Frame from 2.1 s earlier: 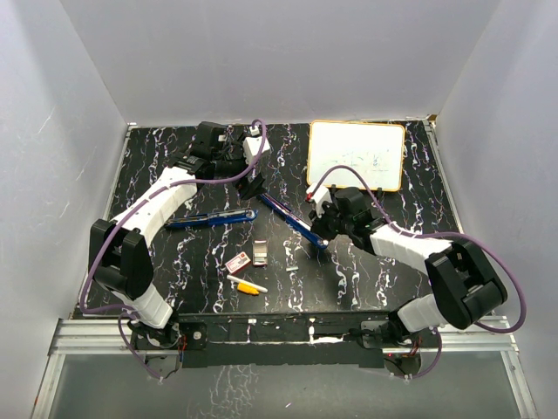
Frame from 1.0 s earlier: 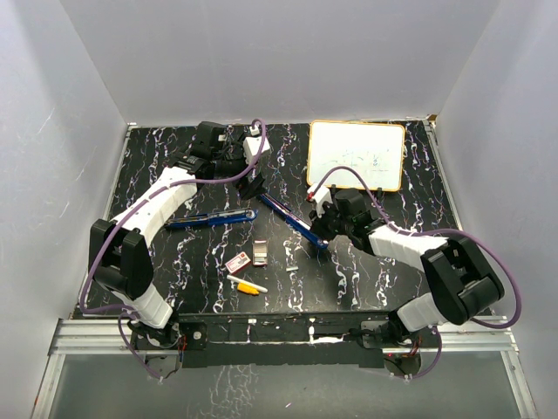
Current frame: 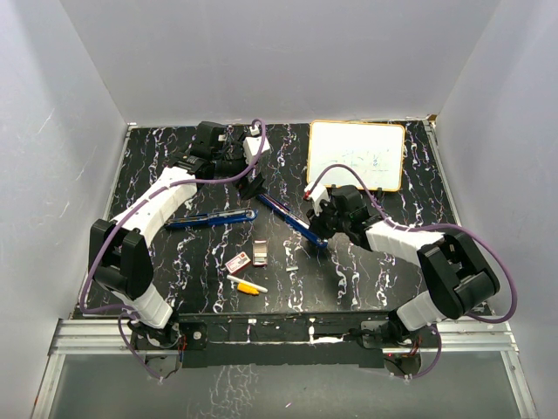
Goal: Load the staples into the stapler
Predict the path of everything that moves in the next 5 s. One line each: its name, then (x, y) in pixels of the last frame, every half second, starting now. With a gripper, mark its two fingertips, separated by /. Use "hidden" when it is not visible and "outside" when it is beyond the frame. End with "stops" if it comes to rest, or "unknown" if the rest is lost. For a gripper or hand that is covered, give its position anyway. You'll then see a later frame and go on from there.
robot's left gripper: (258, 164)/(268, 191) (258, 164)/(268, 191) (253, 163)/(265, 190) (226, 149)/(250, 168) (225, 170)/(247, 188) (268, 238)/(275, 264) (285, 262)/(287, 282) (290, 265)/(291, 278) stops
robot's right gripper: (310, 229)/(312, 225) (311, 234)/(316, 229) (304, 227)/(311, 216) (293, 256)/(295, 240) (295, 272)/(295, 255) (320, 229)/(328, 216) (348, 211)/(359, 201) stops

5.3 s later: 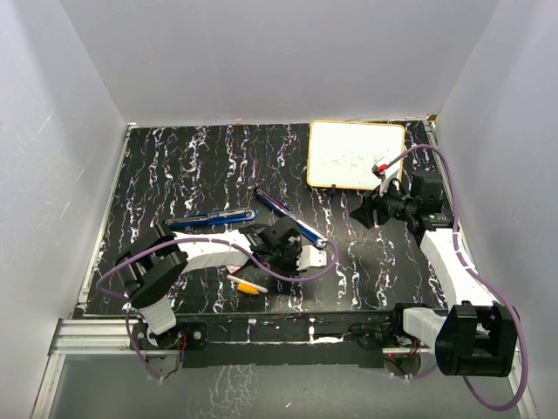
robot's left gripper: (291, 269)/(291, 273) (287, 266)/(287, 270) (283, 200)/(285, 203) (285, 178)/(286, 180) (288, 171)/(289, 172) (289, 171)/(290, 172) (289, 172)/(290, 173) (289, 172)/(290, 173) (288, 174)/(290, 178) (278, 180)/(283, 185) (245, 173)/(258, 182)
robot's right gripper: (350, 213)/(362, 203) (348, 206)/(364, 194) (322, 194)/(332, 178) (295, 181)/(299, 169) (291, 170)/(293, 161) (291, 166)/(292, 161) (290, 164)/(291, 160) (290, 163)/(291, 161) (290, 164)/(291, 162) (298, 164)/(300, 163) (295, 188)/(298, 185)

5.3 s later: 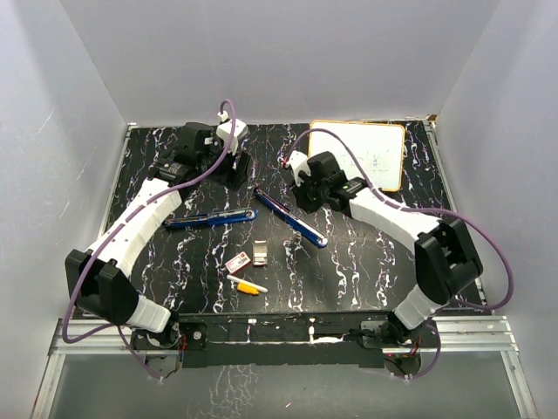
robot's left gripper: (228, 166)/(248, 177) (218, 163)/(243, 176) stops
robot's right gripper: (298, 205)/(301, 202) (297, 211)/(300, 208) (299, 214)/(301, 211) (297, 217)/(300, 214) (297, 218)/(300, 215) (296, 215)/(299, 212) (297, 215)/(300, 212) (298, 216)/(300, 213) stops

